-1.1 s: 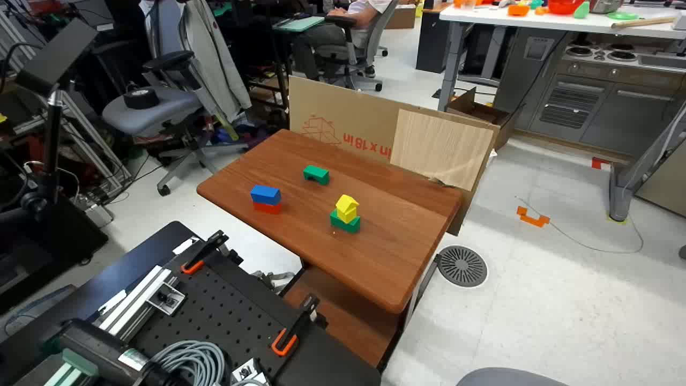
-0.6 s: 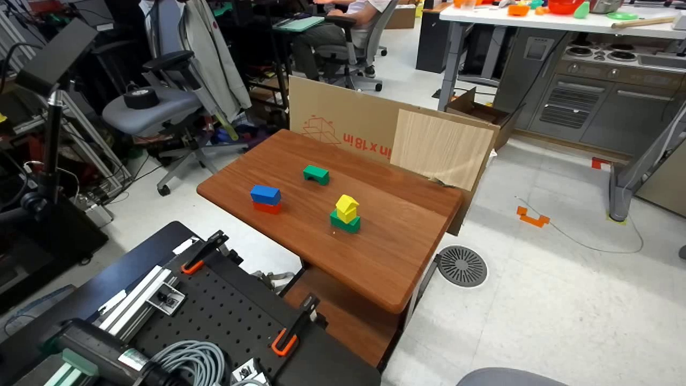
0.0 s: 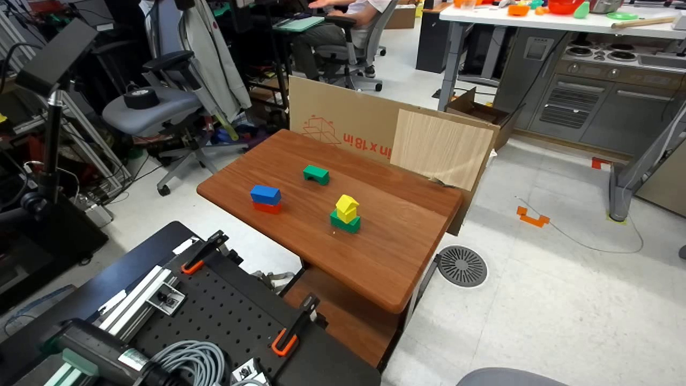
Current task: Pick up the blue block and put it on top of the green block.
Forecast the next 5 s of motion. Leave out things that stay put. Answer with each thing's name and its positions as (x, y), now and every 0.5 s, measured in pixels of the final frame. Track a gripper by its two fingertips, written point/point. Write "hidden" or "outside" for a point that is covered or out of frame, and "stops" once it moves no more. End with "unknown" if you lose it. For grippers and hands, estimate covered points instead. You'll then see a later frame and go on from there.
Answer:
blue block: (266, 195) (266, 195) (266, 195) (266, 195) (266, 195) (266, 195) (266, 195) (266, 195) (266, 195) (275, 186) (294, 168)
gripper: (245, 31)/(192, 11) (271, 86)/(228, 72) (287, 152)/(251, 143) (287, 185)/(252, 179) (277, 192)/(243, 188) (280, 189)/(245, 188) (282, 189)/(249, 188) (287, 193)/(255, 190) (282, 195)/(259, 193) (285, 190)/(263, 189) (311, 164)/(290, 162)

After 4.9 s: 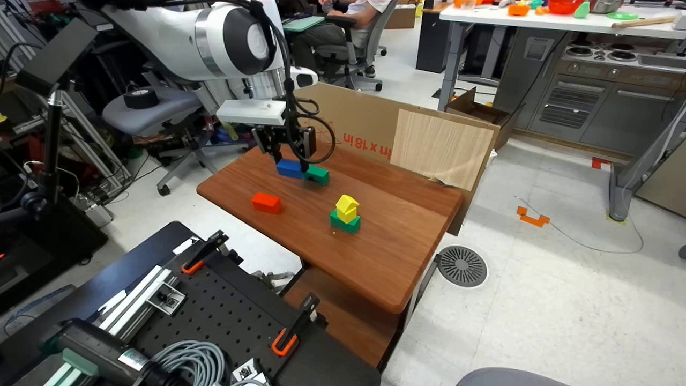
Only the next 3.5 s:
blue block: (292, 168) (300, 166) (308, 163) (314, 161) stops
gripper: (305, 170)/(283, 167) (322, 163)/(301, 158) (325, 164)/(306, 158) (327, 165)/(308, 160) (329, 166)/(311, 161) (327, 168)/(309, 163) (328, 171)/(306, 164) (333, 160)/(306, 153)

